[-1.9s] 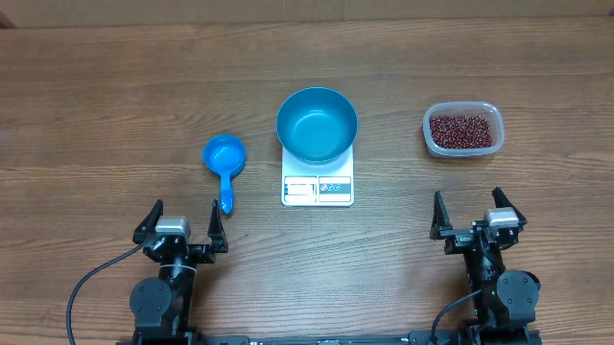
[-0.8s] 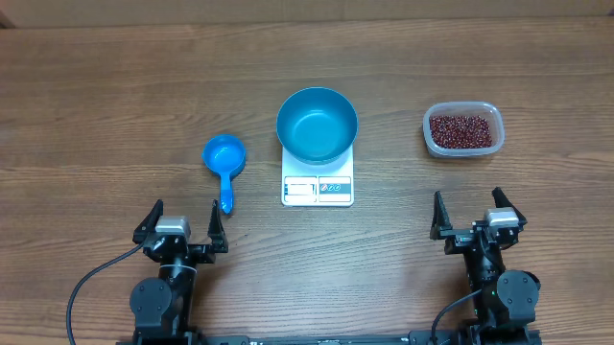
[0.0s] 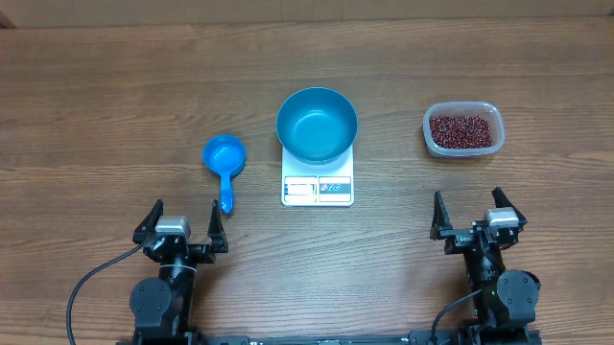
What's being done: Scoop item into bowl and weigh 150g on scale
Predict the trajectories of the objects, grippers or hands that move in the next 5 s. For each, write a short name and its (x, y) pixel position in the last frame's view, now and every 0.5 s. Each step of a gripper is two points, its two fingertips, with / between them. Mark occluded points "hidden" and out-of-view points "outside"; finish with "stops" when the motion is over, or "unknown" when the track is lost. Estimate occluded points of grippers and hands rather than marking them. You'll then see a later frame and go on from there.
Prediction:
robot's left gripper: (163, 202)/(215, 202) (163, 202)/(215, 202) (163, 202)/(215, 202) (162, 202)/(214, 202) (162, 202)/(214, 202) (163, 203)/(214, 203) (151, 204)/(207, 204) (141, 181)/(200, 182) (144, 162)/(202, 162) (161, 165)/(212, 164) (173, 167)/(221, 166)

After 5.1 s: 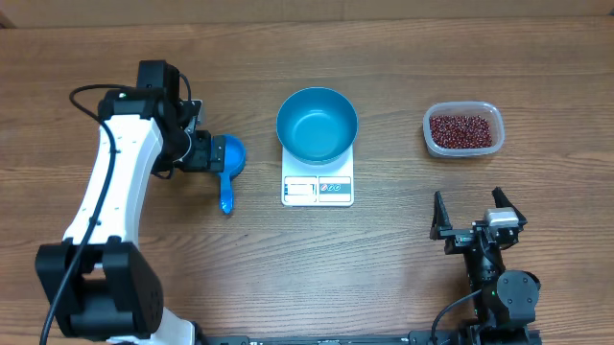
blue measuring scoop: (224, 166) (224, 166) (224, 166) (224, 166) (224, 166) (224, 166) (224, 166) (222, 167) (218, 167) (217, 168) (214, 155)
robot's left gripper: (175, 167)/(222, 166) (180, 164)/(225, 163) (180, 161)/(223, 160) (184, 165)/(226, 165) (184, 165)/(226, 165) (184, 166)/(226, 166) (186, 167)/(225, 167) (197, 166)/(214, 166) (206, 164)/(206, 164) (206, 165)/(206, 165) (198, 147)/(199, 147)

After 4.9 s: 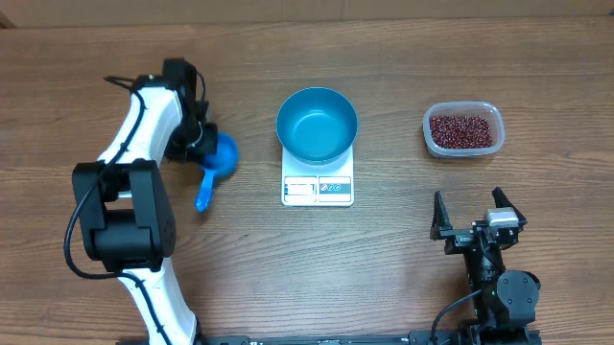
blue measuring scoop: (215, 164) (209, 118) (248, 95) (242, 108) (275, 131) (298, 138) (307, 138) (310, 135) (313, 130) (319, 120) (321, 110)
robot's left gripper: (201, 157)/(201, 157) (199, 113)/(199, 113) (244, 99)/(244, 99) (232, 124)/(232, 123) (258, 142)/(259, 142) (277, 149)/(277, 148) (283, 148)/(283, 148) (286, 146)/(287, 146) (288, 144)/(289, 144) (299, 137)/(299, 137) (295, 124)/(295, 124)
robot's right gripper: (440, 194)/(494, 190) (440, 194)/(494, 190) (440, 194)/(494, 190) (440, 194)/(494, 190) (440, 194)/(494, 190) (440, 194)/(494, 190) (447, 188)/(502, 186) (459, 186)/(505, 188) (438, 140)/(480, 148) (391, 115)/(410, 125) (377, 112)/(389, 137)

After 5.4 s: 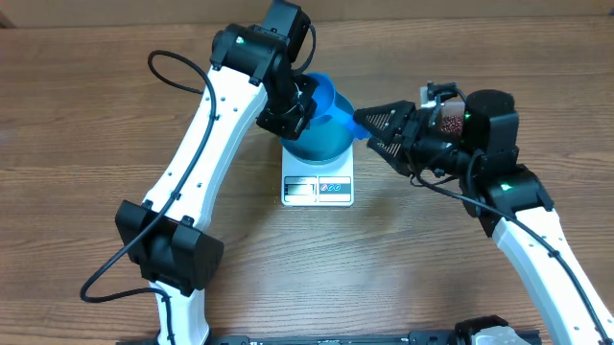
blue measuring scoop: (322, 102) (329, 103) (338, 108) (340, 108) (342, 108) (342, 108) (342, 110) (342, 113) (350, 113) (361, 114) (415, 115)
robot's left gripper: (308, 124)/(308, 124) (315, 126)/(315, 126) (324, 134)/(324, 133) (325, 135)/(326, 134) (329, 137)/(329, 136) (327, 137)/(327, 136) (325, 136)/(325, 136) (322, 152)/(328, 120) (311, 152)/(327, 103) (220, 126)/(250, 77) (183, 126)/(226, 89)
robot's right gripper: (358, 117)/(370, 139) (351, 125)/(362, 139) (362, 113)/(371, 128) (366, 116)/(371, 123) (360, 118)/(365, 125) (365, 115)/(369, 122) (368, 116)/(369, 117) (369, 117)/(369, 117) (371, 116)/(371, 116) (383, 114)/(383, 115) (425, 113)/(425, 113)

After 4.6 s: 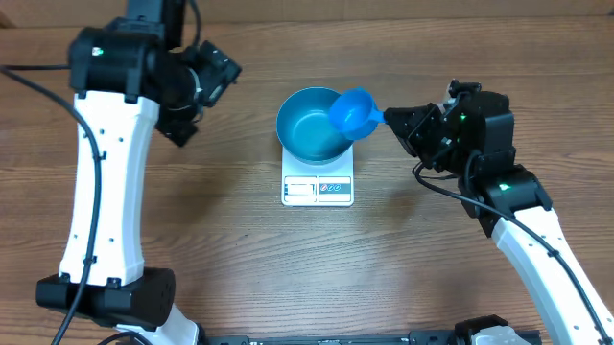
blue measuring scoop: (363, 114) (428, 116) (467, 117) hidden hidden hidden hidden hidden hidden hidden (475, 129)
robot's left gripper: (198, 127)/(233, 80) (183, 126)/(226, 89) stops
robot's right gripper: (389, 115)/(389, 115) (437, 113)/(437, 113) (503, 116)/(503, 117) (510, 103)/(510, 103) (500, 97)/(500, 97) (483, 107)/(483, 107) (469, 111)/(469, 111) (470, 114)/(470, 114) (466, 118)/(467, 118) (463, 118)/(464, 118) (471, 118)/(471, 118)

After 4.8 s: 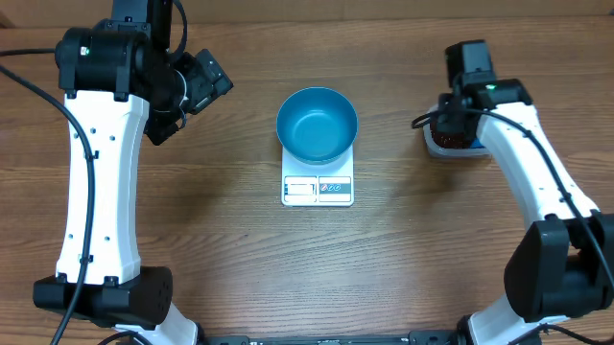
blue measuring scoop: (477, 129) (473, 129) (470, 129) (468, 128) (465, 128) (467, 129) (471, 129) (476, 127) (481, 126) (478, 114) (476, 105)
robot's right gripper: (467, 117)/(467, 117) (467, 121)/(467, 121) (462, 121)/(462, 121) (467, 124)/(467, 124) (465, 128)/(465, 128) (472, 135)/(472, 135) (479, 136)/(479, 136) (475, 132)/(475, 132) (493, 129)/(493, 129) (492, 122)/(492, 122) (490, 115)/(490, 115)

